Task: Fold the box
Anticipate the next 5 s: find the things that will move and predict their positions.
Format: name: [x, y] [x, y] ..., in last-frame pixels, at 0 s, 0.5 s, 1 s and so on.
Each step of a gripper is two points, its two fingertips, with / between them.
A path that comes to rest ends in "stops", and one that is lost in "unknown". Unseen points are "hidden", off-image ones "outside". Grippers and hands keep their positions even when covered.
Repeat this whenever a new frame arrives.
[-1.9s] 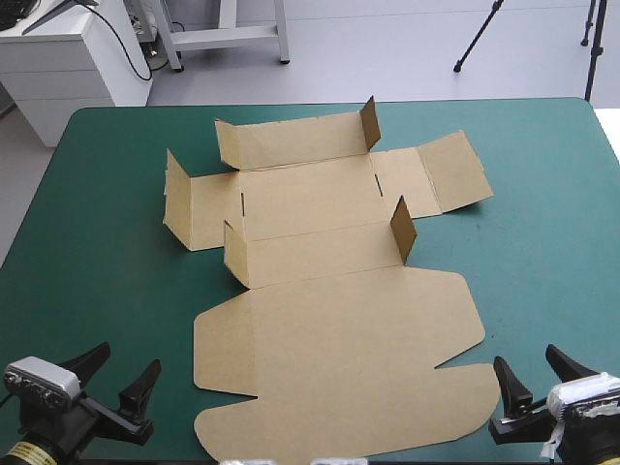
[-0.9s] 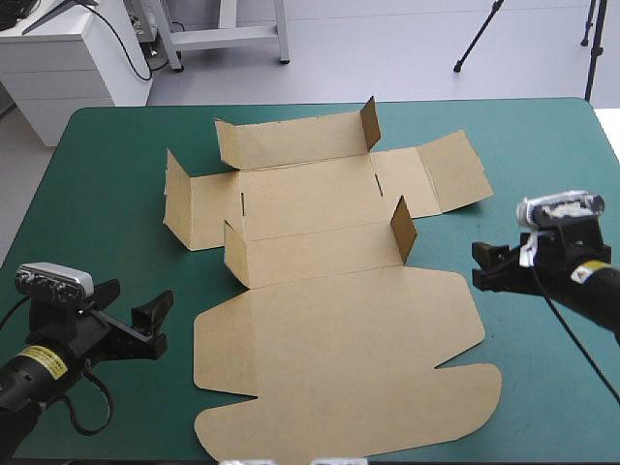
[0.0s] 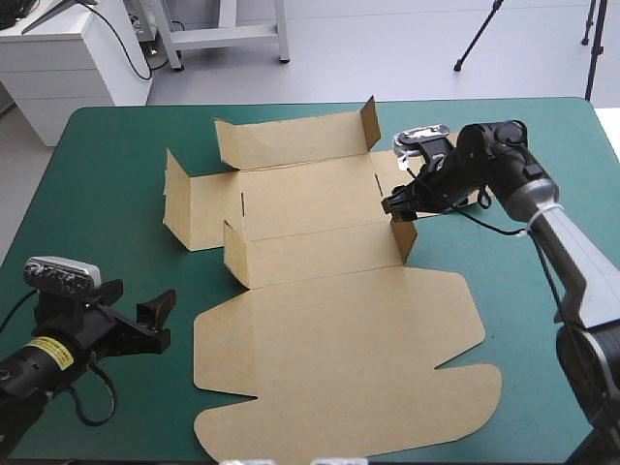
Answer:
brown cardboard box: [330, 288] [330, 288] [332, 290] [313, 295] [313, 301] [313, 307] stops
left gripper: [120, 281]/[173, 291] [120, 284]/[173, 294] [120, 284]/[173, 294] [120, 284]/[173, 295] [120, 286]/[173, 297] [119, 289]/[173, 299] [107, 292]/[162, 300] [77, 295]/[136, 300] [56, 294]/[116, 297] [41, 290]/[99, 292] [60, 289]/[103, 291]
right gripper: [394, 208]/[424, 202] [393, 229]/[417, 222] [401, 229]/[406, 227] [366, 215]/[370, 213] [343, 218]/[346, 215] [320, 220]/[322, 217] [308, 214]/[313, 206] [314, 194]/[326, 175] [353, 184]/[372, 161] [416, 181]/[440, 160] [425, 198]/[450, 179]

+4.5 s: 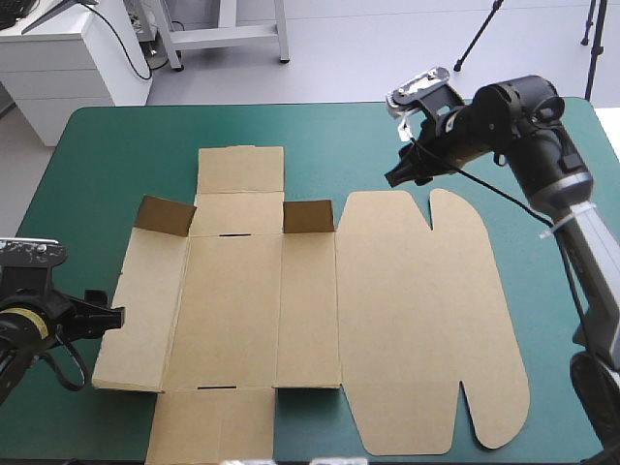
brown cardboard box: [313, 311] [313, 311] [313, 311] [313, 311] [313, 311] [313, 311] [314, 311] [316, 312] [322, 312] [339, 299] [304, 277]
left gripper: [41, 290]/[99, 292] [60, 289]/[103, 291] [80, 288]/[107, 291] [100, 287]/[112, 291] [121, 304]/[135, 295] [142, 319]/[158, 300] [148, 317]/[154, 312] [153, 318]/[156, 316] [164, 277]/[168, 276] [201, 216]/[205, 214] [217, 167]/[221, 165]
right gripper: [418, 181]/[442, 160] [425, 198]/[450, 179] [432, 216]/[459, 198] [439, 232]/[467, 217] [439, 232]/[467, 217] [439, 232]/[467, 216] [439, 232]/[467, 216] [442, 232]/[471, 216] [453, 229]/[483, 215] [457, 223]/[488, 210] [464, 221]/[496, 209]

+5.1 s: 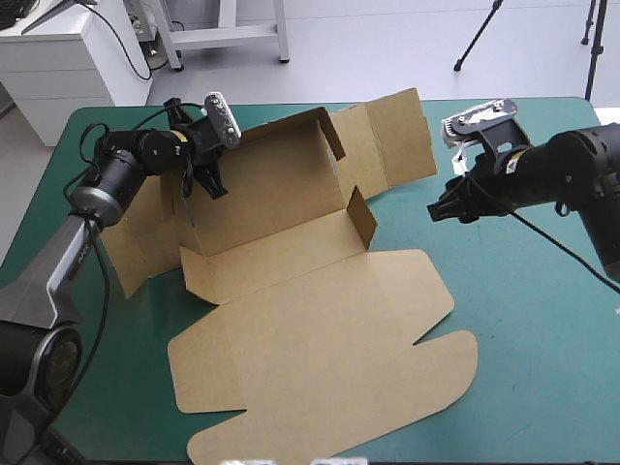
brown cardboard box: [299, 274] [326, 267] [345, 270] [364, 273] [376, 274] [379, 274] [380, 274] [380, 274] [379, 277] [379, 281] [374, 282]
left gripper: [218, 161]/[222, 159] [255, 147]/[259, 146] [290, 153]/[294, 152] [325, 159]/[328, 159] [339, 171]/[343, 171] [345, 174]/[348, 174] stops
right gripper: [465, 221]/[497, 209] [479, 221]/[512, 211] [512, 227]/[546, 219] [545, 233]/[580, 227] [557, 216]/[594, 213] [550, 140]/[587, 136] [529, 103]/[562, 100] [509, 119]/[530, 118] [502, 134]/[516, 133] [498, 149]/[507, 148] [486, 175]/[492, 176]

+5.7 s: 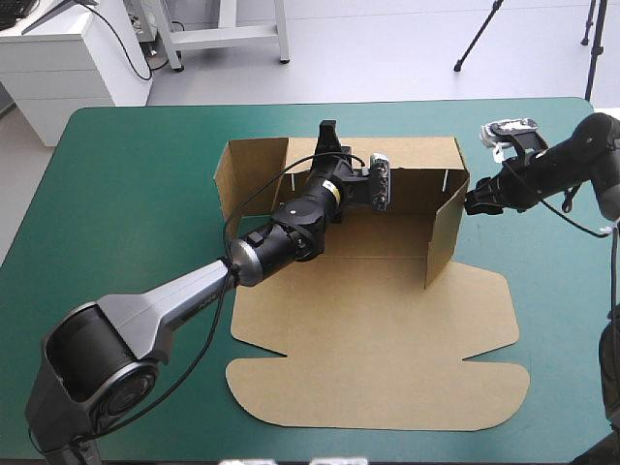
brown cardboard box: [367, 285] [367, 285] [367, 285] [362, 282] [365, 282] [380, 295] [392, 308] [389, 307] [397, 296] [399, 291] [391, 296]
left gripper: [348, 175]/[352, 175] [348, 175]/[352, 175] [348, 175]/[352, 175] [345, 171]/[348, 179] [348, 161]/[349, 192] [363, 171]/[370, 222] [331, 172]/[354, 220] [227, 117]/[275, 151] [30, 114]/[78, 118] [40, 220]/[86, 221] [49, 240]/[91, 240]
right gripper: [467, 208]/[470, 211] [446, 222]/[448, 227] [427, 211]/[430, 217] [434, 202]/[438, 207] [440, 195]/[444, 199] [439, 195]/[443, 199] [439, 195]/[443, 199] [439, 195]/[443, 199] [448, 180]/[452, 183] [459, 173]/[463, 175] [471, 179]/[476, 179]

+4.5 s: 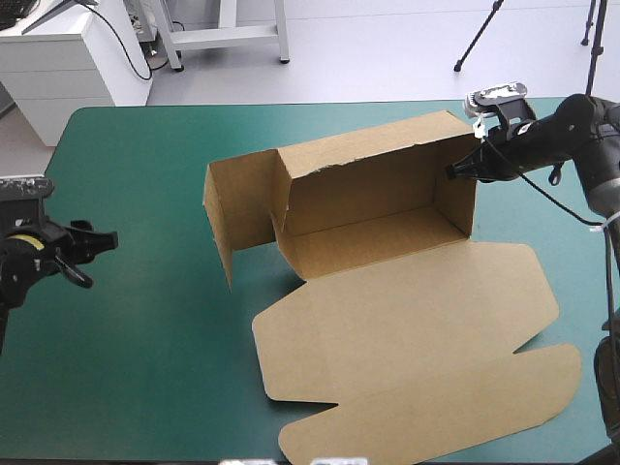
brown cardboard box: [399, 291] [391, 296] [387, 310] [389, 301] [384, 281] [383, 276] [383, 276] [383, 276] [383, 276] [374, 269] [378, 221]
left gripper: [41, 223]/[86, 223] [49, 241]/[91, 241] [52, 245]/[94, 245] [53, 245]/[95, 245] [54, 245]/[96, 245] [55, 244]/[97, 244] [56, 243]/[98, 243] [58, 243]/[100, 243] [59, 243]/[102, 243] [62, 243]/[102, 243] [83, 240]/[104, 240]
right gripper: [459, 172]/[463, 174] [472, 179]/[476, 179] [461, 193]/[465, 192] [437, 189]/[451, 186] [431, 163]/[449, 161] [448, 145]/[468, 141] [428, 159]/[455, 153] [423, 174]/[451, 167] [425, 188]/[450, 181] [437, 178]/[443, 176] [464, 144]/[469, 143]

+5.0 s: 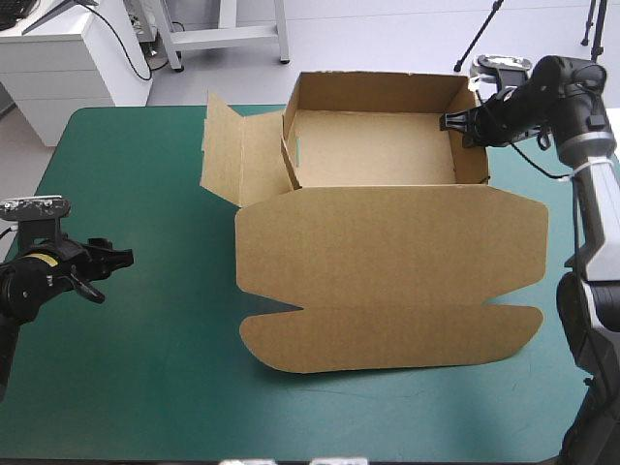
brown cardboard box: [379, 222] [363, 199] [360, 199] [359, 200] [369, 209] [375, 213] [378, 213] [380, 213] [375, 222] [363, 234] [356, 241]
left gripper: [81, 240]/[103, 240] [143, 228]/[150, 227] [181, 188]/[188, 187] [200, 162]/[206, 163] [232, 137]/[236, 139] [252, 122]/[256, 124] [264, 113]/[267, 116] [276, 104]/[278, 108] [290, 124]/[291, 129] [290, 142]/[292, 147] [283, 140]/[287, 142]
right gripper: [464, 144]/[469, 143] [460, 121]/[465, 121] [458, 119]/[463, 119] [456, 119]/[461, 119] [452, 126]/[456, 126] [451, 129]/[456, 129] [453, 129]/[458, 129] [455, 130]/[460, 130] [448, 138]/[453, 138] [435, 147]/[440, 146] [427, 152]/[432, 151]

